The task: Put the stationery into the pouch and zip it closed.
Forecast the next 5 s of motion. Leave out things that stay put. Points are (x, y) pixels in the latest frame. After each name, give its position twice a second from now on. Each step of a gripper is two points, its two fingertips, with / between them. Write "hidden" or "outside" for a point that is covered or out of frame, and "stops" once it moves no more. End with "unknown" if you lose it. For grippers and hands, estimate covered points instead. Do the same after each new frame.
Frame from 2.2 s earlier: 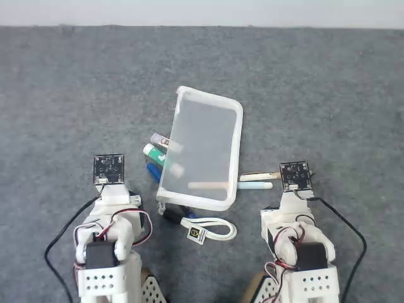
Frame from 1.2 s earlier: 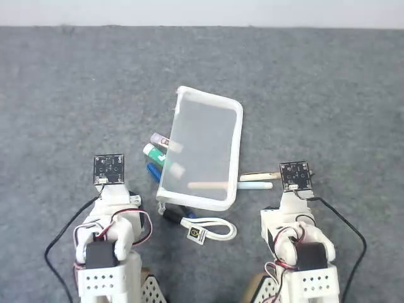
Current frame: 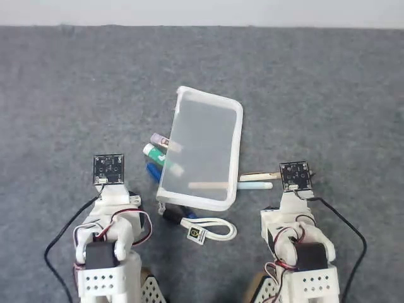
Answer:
translucent white zipper pouch: (201, 149) (201, 149) (201, 149) (201, 149) (201, 149) (201, 149) (201, 149) (201, 149) (201, 149) (204, 149) (213, 149)
left gripper: (117, 185)/(124, 185) (117, 185)/(124, 185) (117, 185)/(124, 185) (117, 179)/(124, 179) (109, 177)/(116, 177) (104, 177)/(111, 176) (96, 177)/(107, 174) (88, 179)/(109, 170) (83, 180)/(115, 167) stops
right gripper: (278, 203)/(284, 202) (278, 203)/(284, 202) (278, 203)/(284, 202) (284, 200)/(291, 199) (273, 171)/(280, 171) (227, 176)/(234, 172) (188, 199)/(200, 187) (172, 220)/(188, 201) (180, 225)/(191, 211) (191, 217)/(196, 212) (216, 209)/(222, 204)

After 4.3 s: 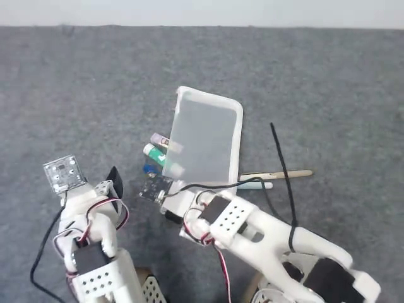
translucent white zipper pouch: (201, 149) (209, 149) (218, 148) stops
right gripper: (181, 220)/(186, 215) (206, 213)/(211, 207) (232, 205)/(237, 200) (236, 217)/(244, 206) (227, 220)/(241, 202) (222, 221)/(237, 202) (221, 220)/(234, 203) (221, 217)/(231, 205) (222, 213)/(229, 206) (222, 217)/(235, 201) (224, 222)/(237, 203)

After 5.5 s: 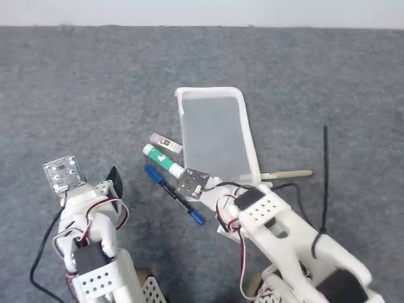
translucent white zipper pouch: (218, 144) (218, 144) (220, 138) (218, 120) (218, 118) (218, 118) (218, 118) (222, 116) (221, 116) (222, 116) (221, 124)
left gripper: (83, 179)/(114, 166) (83, 179)/(114, 166) (80, 175)/(114, 164) (103, 161)/(154, 160) (138, 152)/(188, 165) (141, 142)/(191, 153) (145, 138)/(191, 149) (153, 142)/(196, 151) (148, 136)/(193, 143) (149, 134)/(193, 142) (153, 143)/(195, 152)
right gripper: (221, 217)/(230, 205) (221, 212)/(227, 206) (221, 191)/(227, 187) (213, 167)/(219, 163) (211, 163)/(217, 160) (211, 163)/(217, 160) (211, 163)/(217, 160) (211, 163)/(217, 160) (207, 170)/(213, 165) stops

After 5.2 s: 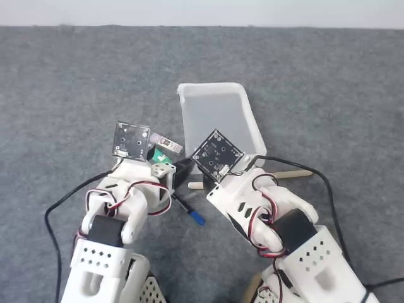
translucent white zipper pouch: (220, 127) (220, 123) (220, 122) (218, 121) (210, 120) (195, 119) (180, 117) (182, 117) (194, 124) (193, 129) (181, 133)
left gripper: (155, 146)/(196, 157) (151, 148)/(194, 157) (152, 145)/(195, 153) (152, 142)/(190, 150) (154, 141)/(172, 144) (143, 140)/(152, 141) (128, 138)/(134, 138) (131, 138)/(139, 137) (138, 140)/(170, 147) (139, 140)/(163, 147) (136, 140)/(142, 143)
right gripper: (205, 173)/(210, 169) (206, 168)/(212, 163) (206, 168)/(212, 163) (205, 169)/(210, 165) (202, 170)/(208, 165) (212, 163)/(218, 159) (225, 155)/(232, 151) (231, 156)/(237, 152) (227, 168)/(234, 164) (229, 171)/(237, 165) (231, 171)/(249, 161)

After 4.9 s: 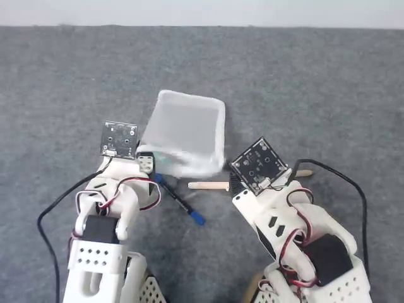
translucent white zipper pouch: (185, 134) (165, 131) (153, 130) (143, 129) stops
beige pen: (276, 175) (276, 175) (276, 175) (276, 175) (273, 175) (271, 172) (271, 173) (270, 174) (270, 176) (269, 179) (272, 176)
left gripper: (140, 140)/(146, 144) (118, 139)/(125, 140) (106, 140)/(113, 140) (96, 141)/(103, 141) stops
right gripper: (230, 172)/(246, 162) (237, 170)/(261, 157) (239, 177)/(263, 161) (241, 183)/(265, 164) (246, 187)/(264, 168) (254, 178)/(269, 163) (253, 178)/(264, 166) (252, 178)/(260, 168) (253, 177)/(259, 170) (254, 175)/(259, 169) (259, 169)/(265, 164)

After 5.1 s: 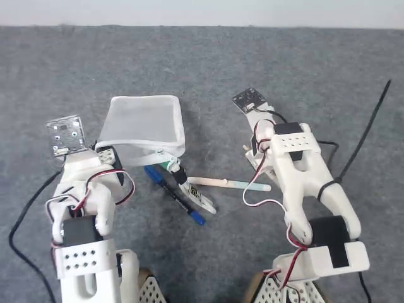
translucent white zipper pouch: (143, 129) (143, 129) (142, 129) (142, 129) (144, 128) (154, 123) (159, 120) (156, 120) (153, 120) stops
beige pen: (273, 175) (273, 177) (273, 172) (274, 166) (273, 159) (266, 148) (251, 137) (226, 126) (201, 116) (180, 119) (159, 121)
left gripper: (96, 141)/(103, 141) (96, 141)/(103, 141) (96, 140)/(102, 140) (95, 140)/(102, 140) (96, 137)/(103, 137) (103, 124)/(110, 126) (107, 116)/(114, 119) (107, 115)/(114, 115) stops
right gripper: (260, 168)/(266, 163) (258, 169)/(264, 164) (261, 160)/(268, 156) (264, 151)/(272, 147) (265, 141)/(273, 139) (257, 132)/(268, 131) (242, 123)/(256, 121) (217, 113)/(233, 109) (193, 104)/(211, 96) (168, 104)/(183, 96) (143, 105)/(156, 96)

